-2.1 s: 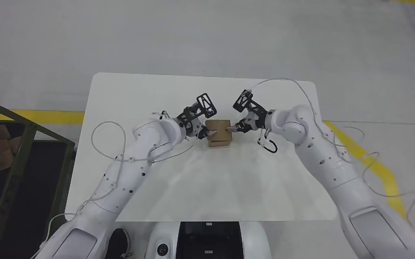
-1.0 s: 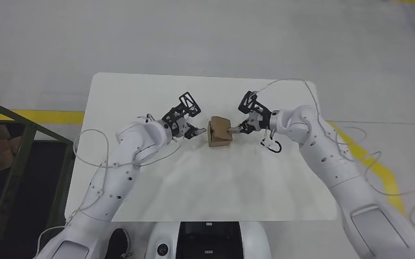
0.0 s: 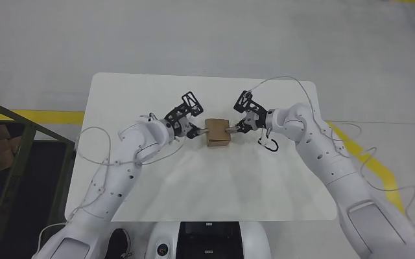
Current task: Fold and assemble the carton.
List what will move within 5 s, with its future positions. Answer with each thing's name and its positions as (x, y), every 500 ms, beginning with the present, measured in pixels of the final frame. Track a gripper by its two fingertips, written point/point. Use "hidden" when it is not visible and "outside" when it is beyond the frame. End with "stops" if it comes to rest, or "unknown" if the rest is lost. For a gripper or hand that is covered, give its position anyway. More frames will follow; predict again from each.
robot's left gripper: (187, 102)/(208, 133) (185, 100)/(207, 131) (187, 102)/(208, 134) (184, 102)/(206, 133) (184, 102)/(205, 132) (187, 102)/(208, 134) (190, 103)/(210, 134) (192, 103)/(211, 135) (193, 102)/(212, 135) stops

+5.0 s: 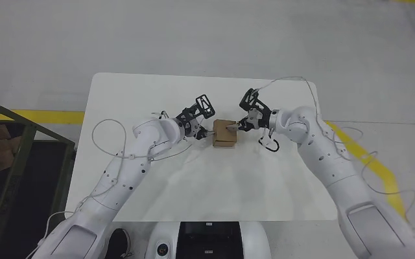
robot's left gripper: (196, 104)/(214, 136) (195, 103)/(213, 135) (198, 103)/(215, 135) (197, 101)/(215, 134) (195, 97)/(214, 130) (199, 95)/(219, 131) (192, 95)/(213, 129) (189, 101)/(209, 133) (190, 100)/(210, 132) (195, 102)/(214, 134) (197, 102)/(216, 134)
robot's right gripper: (226, 129)/(241, 104) (239, 131)/(255, 106) (236, 132)/(251, 108) (239, 130)/(255, 106) (238, 133)/(256, 110) (233, 127)/(253, 100) (228, 134)/(243, 105) (225, 132)/(241, 104) stops

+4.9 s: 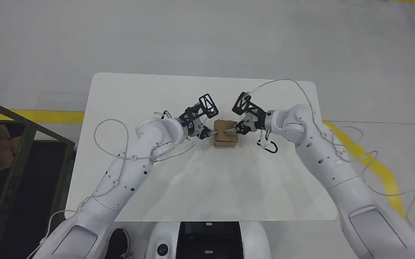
robot's right gripper: (224, 134)/(238, 106) (228, 132)/(243, 105) (232, 130)/(248, 104) (236, 133)/(252, 108) (238, 134)/(247, 113) (237, 129)/(250, 113) (237, 128)/(247, 121) (232, 135)/(247, 129) (230, 134)/(246, 129) (226, 132)/(236, 130) (225, 134)/(237, 131)

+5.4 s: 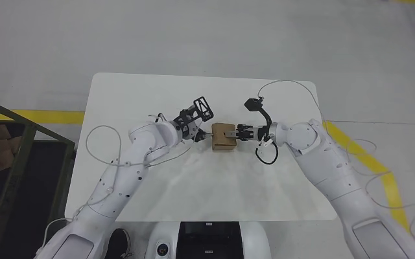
robot's left gripper: (194, 104)/(212, 138) (198, 104)/(215, 138) (193, 103)/(212, 136) (200, 105)/(217, 139) (202, 105)/(218, 139) (200, 105)/(216, 139) (198, 104)/(215, 138) (196, 108)/(213, 142) (196, 109)/(212, 142) (199, 106)/(215, 141) (203, 109)/(215, 145)

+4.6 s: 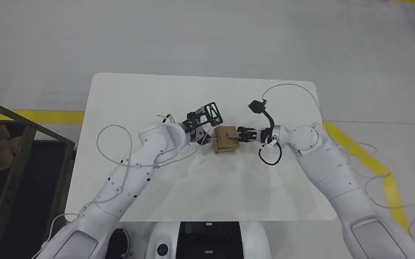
robot's left gripper: (201, 107)/(216, 142) (202, 108)/(213, 144) (204, 108)/(214, 144) (192, 103)/(207, 139) (199, 106)/(214, 141) (197, 106)/(211, 141) (199, 105)/(213, 140) (202, 104)/(215, 140) (199, 100)/(214, 136) stops
robot's right gripper: (227, 134)/(236, 134) (225, 136)/(235, 134) (224, 135)/(236, 133) (225, 135)/(236, 134) (225, 135)/(236, 134) (224, 135)/(235, 134) (222, 134)/(240, 131) (223, 135)/(250, 131) (221, 133)/(254, 126) (224, 135)/(257, 128) (217, 128)/(249, 122)

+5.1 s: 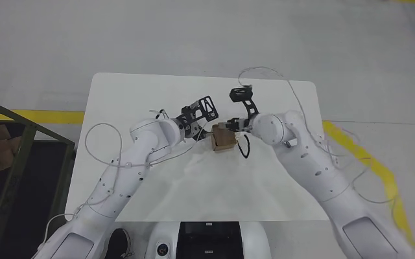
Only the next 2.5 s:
robot's left gripper: (196, 101)/(212, 137) (189, 96)/(209, 131) (153, 85)/(181, 123) (147, 86)/(175, 127) stops
robot's right gripper: (217, 125)/(249, 119) (224, 119)/(247, 108) (242, 115)/(264, 95) (240, 119)/(261, 99) stops

